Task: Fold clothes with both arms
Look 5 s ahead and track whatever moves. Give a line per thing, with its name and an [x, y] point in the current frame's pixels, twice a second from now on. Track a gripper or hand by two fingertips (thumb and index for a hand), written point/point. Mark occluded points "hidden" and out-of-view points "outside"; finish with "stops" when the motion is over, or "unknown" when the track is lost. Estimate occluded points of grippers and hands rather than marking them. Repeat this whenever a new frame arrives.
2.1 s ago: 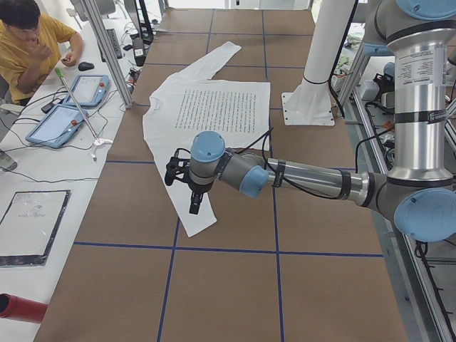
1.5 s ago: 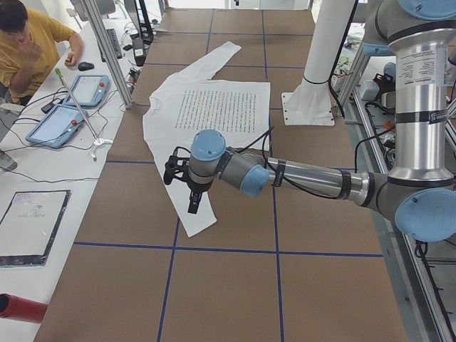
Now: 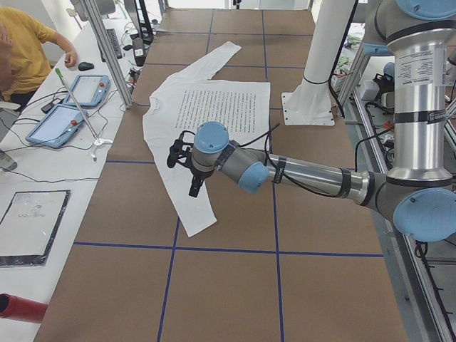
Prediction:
robot's right gripper: [237, 11]/[234, 7] [233, 21]/[231, 17] [231, 30]/[231, 26] [227, 34]/[228, 31] [227, 38]/[229, 35] [229, 41]/[230, 37] [228, 43]/[230, 39] [228, 44]/[229, 41] [228, 44]/[229, 41] [229, 43]/[229, 43] [225, 42]/[225, 42]

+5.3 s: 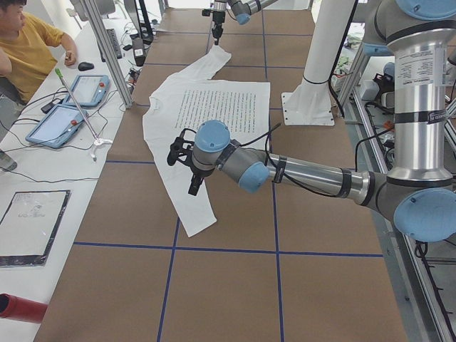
robot's left gripper: [193, 190]/[202, 168] [197, 193]/[205, 170] [199, 195]/[207, 173] [199, 196]/[208, 174] [199, 196]/[208, 174] [199, 198]/[207, 176] [193, 212]/[200, 190] [195, 221]/[201, 201] [193, 225]/[198, 207] [198, 229]/[202, 212] [199, 231]/[202, 216]
robot's right gripper: [216, 46]/[216, 46] [197, 61]/[197, 61] [191, 92]/[191, 92] [195, 108]/[195, 108] [196, 113]/[199, 113] [194, 111]/[205, 109] [207, 93]/[217, 92] [211, 69]/[218, 66] [213, 62]/[219, 58] stops

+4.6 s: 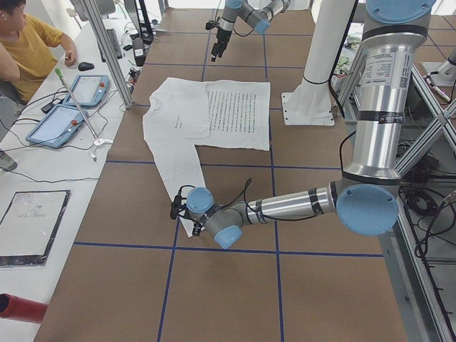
white long-sleeve shirt: [200, 128] [200, 128] [200, 128] [200, 128] [200, 127] [200, 126] [200, 124] [201, 120] [203, 117] [205, 114] [207, 112]
robot's left gripper: [198, 230]/[202, 213] [199, 231]/[202, 216] [200, 231]/[203, 217] [200, 231]/[203, 218] [202, 231]/[204, 221] [202, 223]/[202, 222] [196, 184]/[196, 183] [198, 118]/[198, 118] [192, 74]/[192, 74] [206, 70]/[206, 70] [212, 71]/[212, 71]
robot's right gripper: [213, 62]/[219, 58] [213, 62]/[219, 58] [213, 62]/[219, 58] [213, 62]/[219, 58] [212, 62]/[219, 58] [213, 61]/[219, 57] [213, 59]/[219, 55] [212, 50]/[217, 45] [212, 41]/[217, 35] [212, 34]/[216, 29] [212, 34]/[216, 28]

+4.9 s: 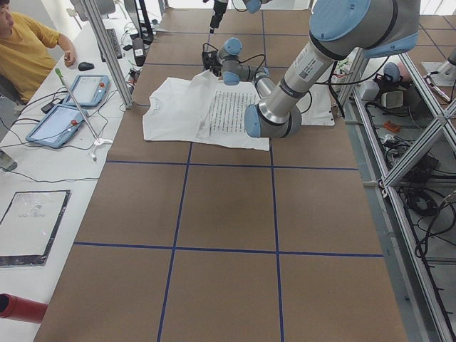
hand on the right: [66, 58]/[65, 64] [65, 58]/[65, 64] [65, 58]/[65, 64] [65, 58]/[65, 64] [64, 58]/[64, 63] [62, 58]/[62, 63] [60, 58]/[61, 64] [59, 58]/[60, 64] stops
robot's left gripper: [212, 71]/[212, 70] [215, 71]/[215, 71] [217, 74]/[215, 64] [223, 83]/[221, 67] [221, 94]/[222, 78] [214, 101]/[217, 85] stops
robot's right gripper: [211, 34]/[216, 29] [212, 33]/[217, 28] [213, 34]/[217, 29] [215, 44]/[220, 39] [232, 65]/[238, 62] [248, 74]/[256, 72] [261, 82]/[269, 79] [264, 84]/[270, 80] [264, 85]/[270, 81] [266, 84]/[268, 83] [267, 84]/[267, 84]

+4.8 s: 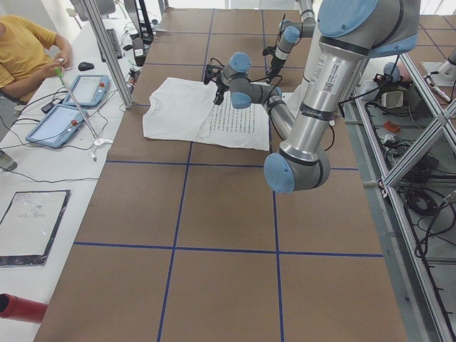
white long-sleeve shirt: [207, 113] [209, 111] [211, 110] [214, 109] stops
robot's left gripper: [214, 102]/[217, 86] [215, 101]/[217, 85] [230, 106]/[229, 89] [245, 115]/[242, 99] [266, 132]/[262, 117] [275, 139]/[270, 126] [275, 144]/[270, 132] [276, 144]/[271, 133] [278, 146]/[273, 135] [278, 145]/[275, 138] [277, 142]/[277, 142]
robot's right gripper: [267, 84]/[267, 84] [267, 83]/[267, 83] [270, 81]/[270, 81] [273, 75]/[273, 75] stops

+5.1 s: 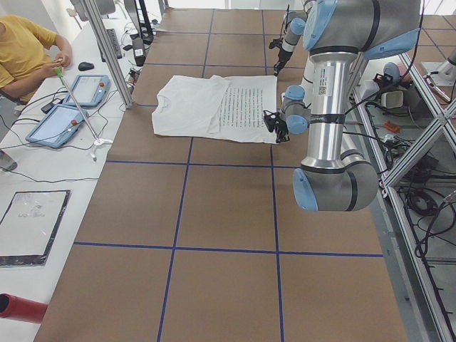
white long-sleeve shirt: [217, 108] [216, 107] [210, 106] [203, 105] [197, 104] [194, 104] [192, 105] [190, 105] [188, 106] stops
robot's left gripper: [277, 142]/[277, 142] [277, 131]/[277, 131] [259, 115]/[259, 115] [222, 110]/[222, 110] [196, 114]/[196, 114] [178, 118]/[178, 118] [170, 124]/[170, 124] [164, 126]/[164, 125] [162, 126]/[162, 125] [159, 129]/[159, 129] [156, 132]/[156, 131]
robot's right gripper: [275, 76]/[275, 76] [274, 75]/[274, 75] [262, 67]/[262, 67] [236, 63]/[236, 63] [208, 57]/[208, 57] [193, 58]/[193, 58] [186, 65]/[186, 65] [183, 69]/[183, 69] [182, 69]/[182, 69] [180, 69]/[180, 69] [177, 70]/[177, 70]

